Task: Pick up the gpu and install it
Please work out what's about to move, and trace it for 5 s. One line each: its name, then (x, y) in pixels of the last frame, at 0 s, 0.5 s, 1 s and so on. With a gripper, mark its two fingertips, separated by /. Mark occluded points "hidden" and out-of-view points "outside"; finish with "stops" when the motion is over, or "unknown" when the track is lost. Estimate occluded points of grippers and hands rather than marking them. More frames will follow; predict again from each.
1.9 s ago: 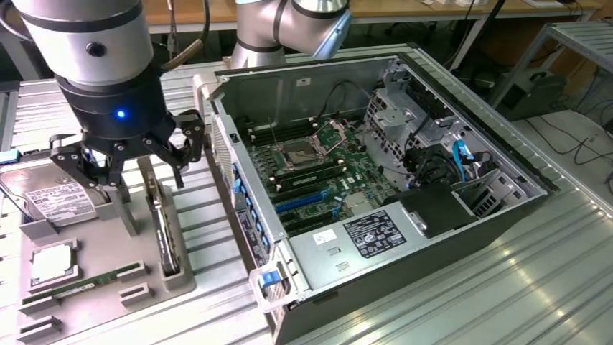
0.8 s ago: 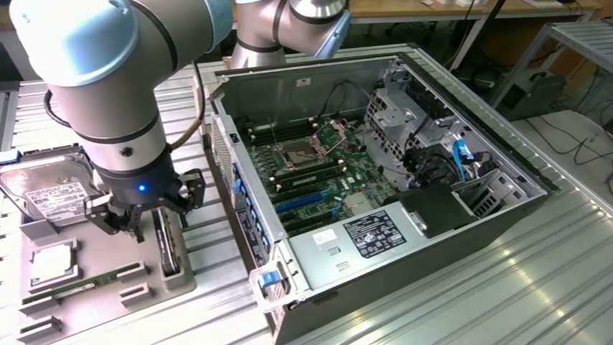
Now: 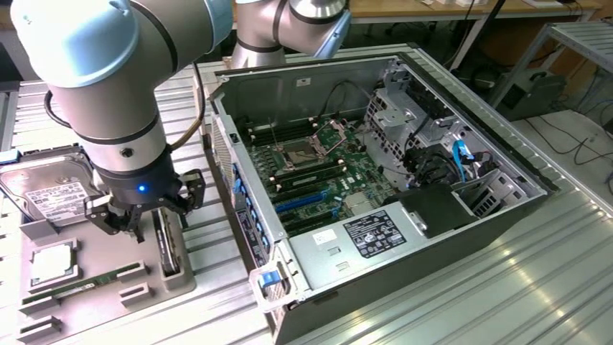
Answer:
gripper: (183, 224)/(144, 236) (178, 226)/(150, 235) (176, 227)/(152, 235) (174, 228)/(155, 234) stops

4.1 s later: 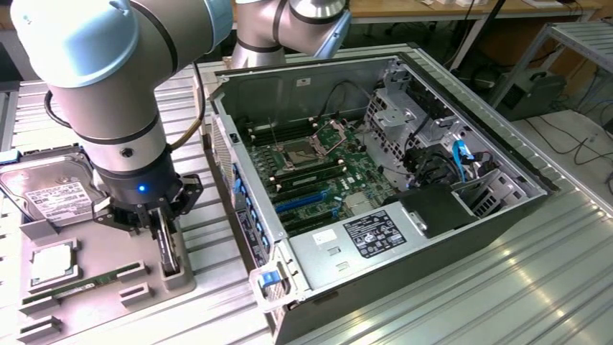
graphics card: (163, 228) (162, 227) (162, 226) (161, 225) (161, 224) (160, 223) (160, 221) (159, 219) (158, 218) stops
gripper: (171, 229)/(158, 233) (171, 229)/(158, 233) (170, 227)/(157, 231) (169, 225)/(156, 229) (169, 222)/(155, 227) (168, 221)/(154, 225) (167, 219)/(154, 224) (167, 217)/(153, 222) (166, 215)/(152, 220) stops

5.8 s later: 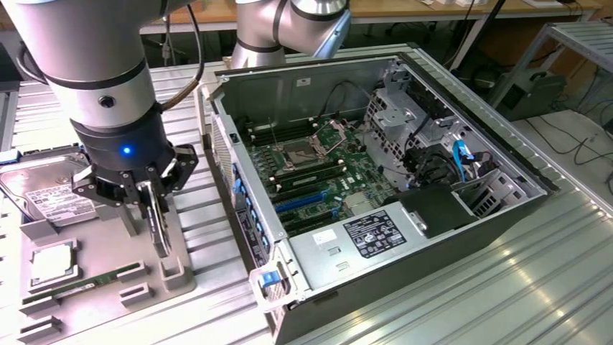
graphics card: (155, 211) (154, 208) (153, 205) (151, 202) (150, 200) (149, 197) (148, 195) (147, 192) (146, 190) (144, 186) (142, 183)
gripper: (163, 208)/(149, 212) (162, 205)/(147, 209) (161, 202)/(146, 206) (160, 199)/(145, 203) (159, 196)/(143, 200) (158, 194)/(142, 198) (157, 192)/(141, 196) (156, 189)/(140, 194) (155, 186)/(139, 191) (153, 183)/(137, 187) (152, 179)/(135, 183)

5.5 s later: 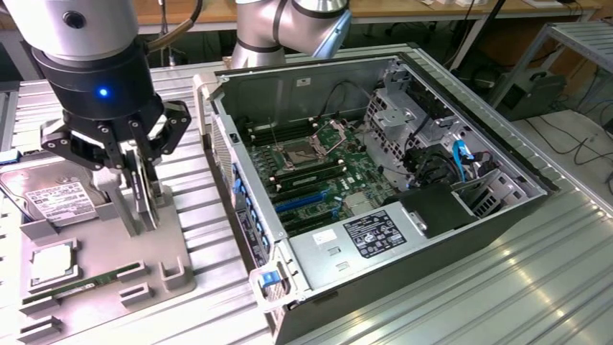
graphics card: (142, 181) (141, 180) (140, 178) (139, 175) (137, 172) (136, 170) (134, 167) (132, 163) (130, 158) (128, 153) (125, 147)
gripper: (151, 177)/(135, 181) (151, 175)/(134, 179) (150, 173)/(133, 177) (149, 171)/(132, 175) (147, 166)/(129, 170) (145, 163)/(128, 167) (145, 162)/(127, 165) (144, 160)/(126, 164) (143, 157)/(125, 161) (140, 151)/(122, 155) (137, 144)/(118, 148)

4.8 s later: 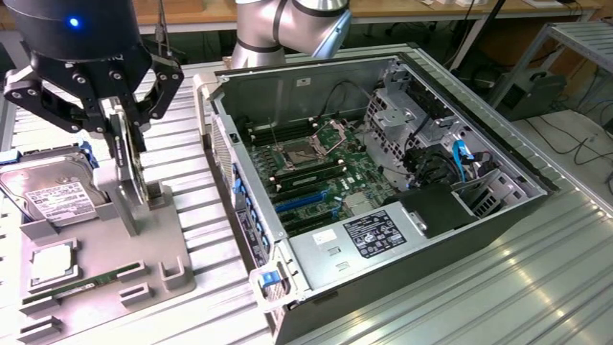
graphics card: (126, 149) (124, 143) (121, 138) (119, 132) (117, 129) (115, 126) (123, 125) (134, 125) (145, 125) (156, 124) (173, 124)
gripper: (139, 147)/(120, 151) (136, 141)/(117, 145) (134, 136)/(114, 140) (132, 132)/(112, 135) (131, 128)/(110, 131) (130, 126)/(110, 130) (131, 131)/(110, 135) (132, 132)/(111, 136) (147, 130)/(127, 133) (168, 128)/(148, 131) (182, 127)/(164, 131)

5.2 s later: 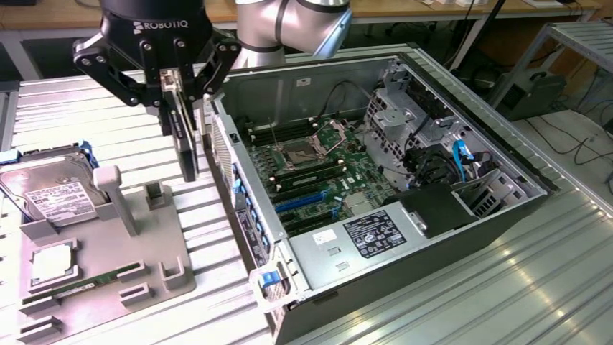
graphics card: (179, 124) (187, 123) (195, 123) (203, 122) (211, 122) (216, 121) (222, 120) (227, 120) (232, 119) (237, 118) (239, 118)
gripper: (187, 127)/(169, 130) (194, 126)/(176, 129) (200, 125)/(183, 129) (207, 124)/(190, 128) (214, 123)/(197, 127) (219, 123)/(202, 126) (223, 122)/(207, 125) (229, 121)/(212, 125) (233, 121)/(216, 124) (237, 120)/(221, 123) (242, 120)/(226, 123)

